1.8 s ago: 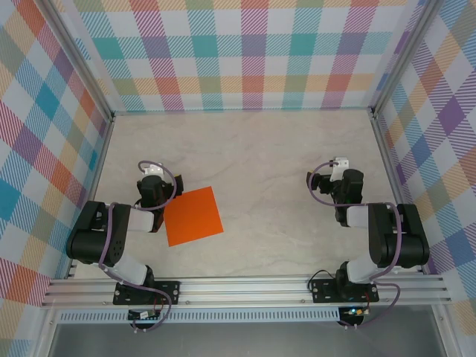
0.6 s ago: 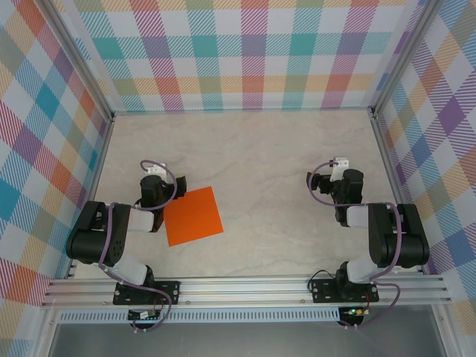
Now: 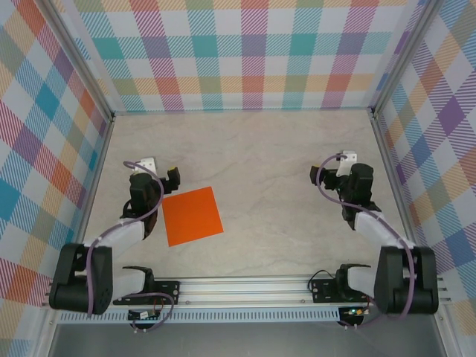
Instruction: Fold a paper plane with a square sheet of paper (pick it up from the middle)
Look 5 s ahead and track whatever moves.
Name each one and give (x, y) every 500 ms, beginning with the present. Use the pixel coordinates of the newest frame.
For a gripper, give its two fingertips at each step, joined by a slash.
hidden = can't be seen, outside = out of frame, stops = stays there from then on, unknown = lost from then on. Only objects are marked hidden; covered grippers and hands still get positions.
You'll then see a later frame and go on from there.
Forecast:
orange square paper sheet: (191, 216) (191, 216) (191, 216) (191, 216) (192, 216) (207, 212) (238, 206) (251, 205) stops
robot's left gripper: (146, 172)/(172, 168) (134, 178)/(159, 167) (147, 191)/(169, 178) (148, 197)/(169, 182) (136, 206)/(157, 189) (143, 208)/(163, 191) (164, 214)/(180, 197) (182, 216)/(201, 204) (181, 209)/(201, 200) (177, 208)/(198, 199) (182, 210)/(203, 202)
robot's right gripper: (315, 166)/(340, 165) (316, 173)/(337, 182) (288, 191)/(302, 203) (230, 194)/(249, 199) (189, 202)/(205, 205) (197, 205)/(213, 207) (247, 195)/(261, 201) (252, 200)/(272, 204) (247, 209)/(269, 210) (248, 210)/(268, 210) (247, 203)/(272, 201)

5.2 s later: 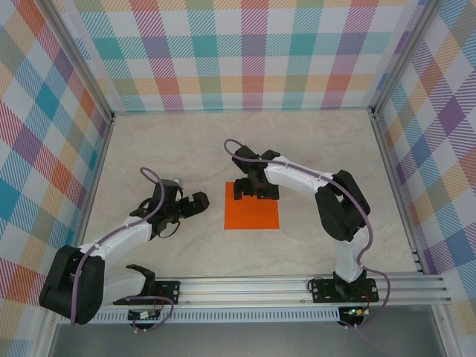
robot's right gripper: (242, 197)/(267, 197) (238, 202)/(263, 202) (238, 204)/(263, 204) (238, 201)/(263, 201) (237, 204)/(262, 203) (239, 203)/(261, 203) (238, 203)/(262, 203) (238, 205)/(263, 204) (241, 204)/(263, 204) (237, 204)/(263, 203) (236, 206)/(261, 205)

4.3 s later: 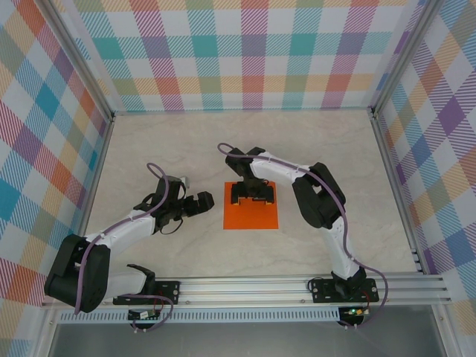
robot's left gripper: (191, 208)/(211, 202) (191, 208)/(211, 202) (191, 208)/(212, 203) (190, 209)/(211, 204) (190, 209)/(211, 204) (190, 210)/(211, 204) (189, 209)/(210, 203) (188, 206)/(208, 198) (201, 210)/(220, 202) (206, 212)/(226, 204) (213, 207)/(230, 200)
robot's right gripper: (240, 204)/(264, 203) (236, 205)/(261, 205) (236, 206)/(260, 206) (237, 206)/(259, 205) (239, 206)/(257, 206) (243, 207)/(255, 206) (245, 210)/(251, 209) (232, 198)/(238, 199) (250, 206)/(259, 210) (258, 209)/(272, 214) (256, 209)/(272, 214)

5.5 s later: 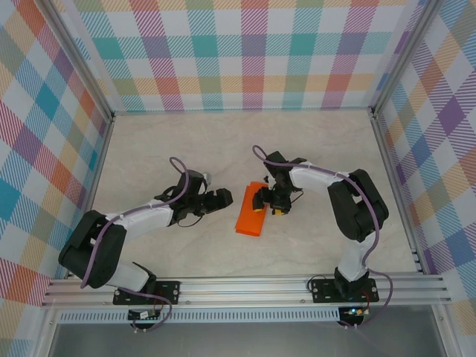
robot's left gripper: (215, 206)/(231, 200) (220, 204)/(232, 199) (225, 203)/(233, 200) (230, 203)/(235, 201) (237, 204)/(240, 203) (245, 207)/(245, 207) stops
robot's right gripper: (256, 211)/(272, 213) (255, 212)/(272, 214) (255, 212)/(273, 213) (255, 212)/(274, 213) (256, 213)/(274, 213) (256, 213)/(274, 213) (256, 212)/(274, 213) (260, 199)/(268, 201) (254, 205)/(256, 206) (258, 214)/(261, 215) (257, 214)/(260, 216)

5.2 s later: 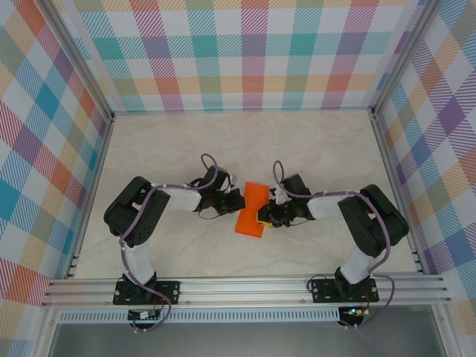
robot's right gripper: (256, 220)/(259, 221) (254, 223)/(257, 224) (253, 228)/(256, 229) (252, 234)/(256, 235) (252, 226)/(255, 227) (253, 224)/(257, 225) (256, 205)/(260, 207) (257, 205)/(261, 207) (259, 201)/(262, 203) (259, 193)/(263, 195) (260, 191)/(264, 193)

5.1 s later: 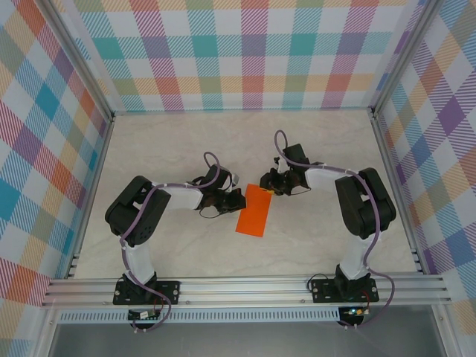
robot's left gripper: (246, 207)/(246, 207) (246, 207)/(246, 207) (246, 207)/(246, 207) (244, 209)/(244, 209) (237, 222)/(239, 221) (228, 217)/(236, 213) (229, 219)/(238, 214) (232, 218)/(240, 214) stops
robot's right gripper: (260, 187)/(264, 189) (261, 188)/(265, 190) (263, 185)/(267, 188) (264, 182)/(270, 186) (265, 205)/(275, 210) (261, 212)/(268, 215) (257, 217)/(264, 220) stops

